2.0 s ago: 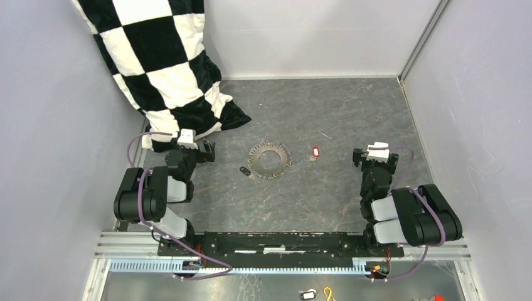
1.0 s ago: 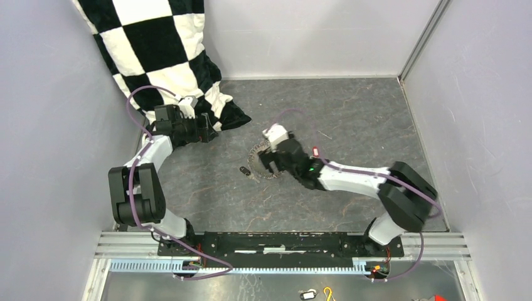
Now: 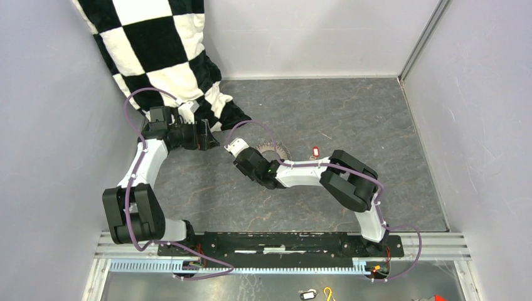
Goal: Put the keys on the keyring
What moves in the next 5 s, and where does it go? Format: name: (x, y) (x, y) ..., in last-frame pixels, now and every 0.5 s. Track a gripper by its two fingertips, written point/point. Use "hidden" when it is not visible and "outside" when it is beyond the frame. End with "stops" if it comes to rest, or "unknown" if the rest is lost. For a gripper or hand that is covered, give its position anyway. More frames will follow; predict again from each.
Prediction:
large metal keyring disc: (269, 160) (273, 158) (275, 161) (269, 164) (261, 174) (257, 191) (250, 186) (243, 178) (248, 179) stops
robot's left gripper: (202, 142)/(218, 143) (205, 142)/(220, 144) (209, 141)/(223, 147) (218, 136)/(225, 156) (243, 159)/(242, 173) (242, 165)/(242, 174) (247, 160)/(246, 173) (247, 165)/(246, 169) (246, 168)/(246, 168) (245, 177)/(245, 177) (248, 171)/(248, 171)
robot's right gripper: (249, 168)/(255, 162) (255, 163)/(255, 163) (260, 165)/(260, 165) (259, 165)/(259, 165) (256, 167)/(256, 167) (255, 166)/(255, 166) (251, 167)/(251, 167) (247, 166)/(247, 166) (246, 168)/(246, 160) (260, 175)/(258, 162) (251, 174)/(250, 168)

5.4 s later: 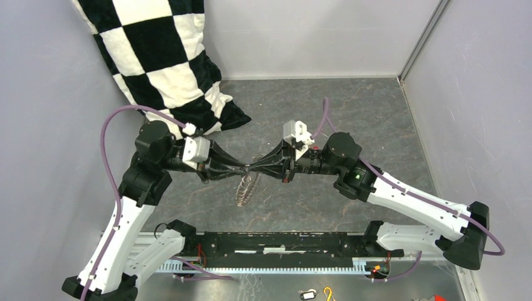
large metal keyring disc: (248, 183) (256, 186) (254, 184) (254, 193) (252, 193) (252, 188) (253, 186) (252, 186) (248, 190) stops
robot's left gripper: (247, 167)/(247, 172) (245, 166)/(245, 177) (248, 172)/(248, 175) (249, 179)/(249, 179) (249, 182)/(249, 182) (249, 182)/(249, 182) (250, 179)/(250, 179) stops
robot's right gripper: (249, 165)/(249, 165) (255, 168)/(255, 168) (252, 174)/(252, 174) (250, 177)/(250, 177) (250, 180)/(250, 180) (247, 177)/(247, 177) (256, 183)/(257, 174) (256, 177)/(257, 171) (253, 179)/(253, 171) (247, 183)/(247, 176) (244, 175)/(244, 175)

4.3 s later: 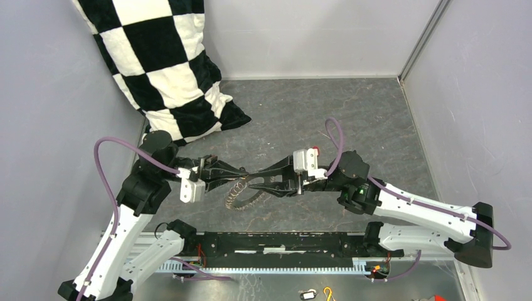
robot's left gripper: (249, 176)/(249, 176) (248, 176)/(248, 176) (248, 177)/(248, 177) (247, 178)/(247, 181) (246, 180)/(246, 182) (245, 174)/(245, 178) (245, 178)/(245, 181) stops

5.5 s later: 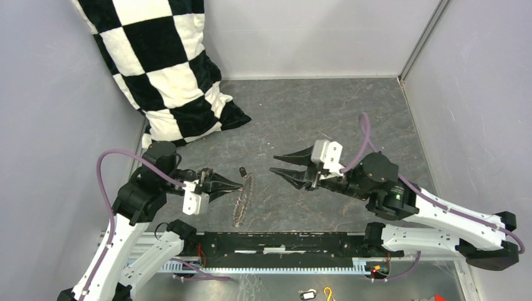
large metal keyring disc: (244, 200) (247, 192) (246, 177) (239, 184) (234, 191) stops
robot's left gripper: (243, 188)/(243, 188) (242, 188)/(242, 188) (243, 172)/(243, 172) (235, 169)/(235, 169) (230, 182)/(230, 182) stops
robot's right gripper: (269, 166)/(273, 156) (282, 166)/(291, 152) (279, 188)/(288, 173) (258, 186)/(261, 171) (243, 171)/(240, 160) (248, 178)/(244, 171) (243, 175)/(240, 169) (244, 177)/(241, 171) (249, 173)/(245, 164) (248, 179)/(244, 170) (246, 179)/(243, 174)

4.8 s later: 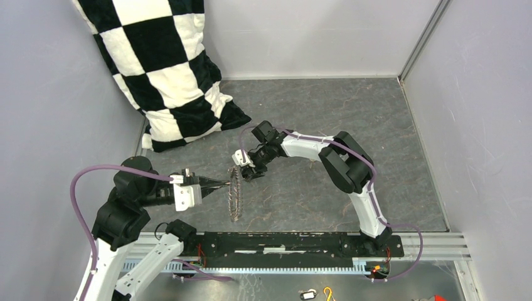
large metal keyring disc: (235, 195) (235, 195) (235, 195) (237, 198) (240, 204) (247, 201) stops
key with black tag: (244, 175) (244, 175) (245, 174) (252, 174) (266, 173) (265, 187) (259, 194) (254, 193) (251, 194) stops
robot's left gripper: (231, 182)/(231, 182) (231, 183)/(231, 183) (231, 184)/(231, 184) (231, 184)/(231, 184) (237, 193)/(237, 193) (243, 192)/(243, 192) stops
robot's right gripper: (247, 180)/(243, 173) (244, 177)/(243, 175) (243, 175)/(243, 175) (246, 172)/(246, 172) (265, 170)/(265, 170) (263, 184)/(263, 184) (256, 195)/(256, 195) (252, 193)/(252, 193) (248, 193)/(248, 193) stops

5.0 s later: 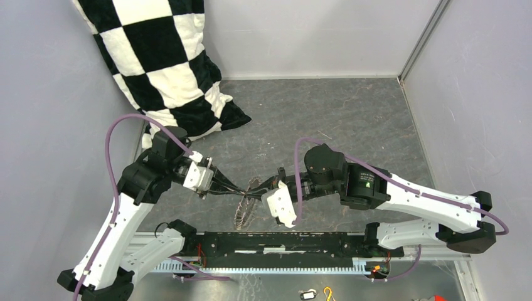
key with black tag: (250, 195) (256, 195) (263, 195) (280, 201) (288, 204) stops
robot's right gripper: (247, 195)/(247, 195) (251, 194)/(251, 194) (262, 191)/(262, 191) (290, 200)/(290, 200) (285, 196)/(285, 196) (285, 193)/(289, 187) (290, 194)/(291, 183) (291, 196)/(289, 187) stops

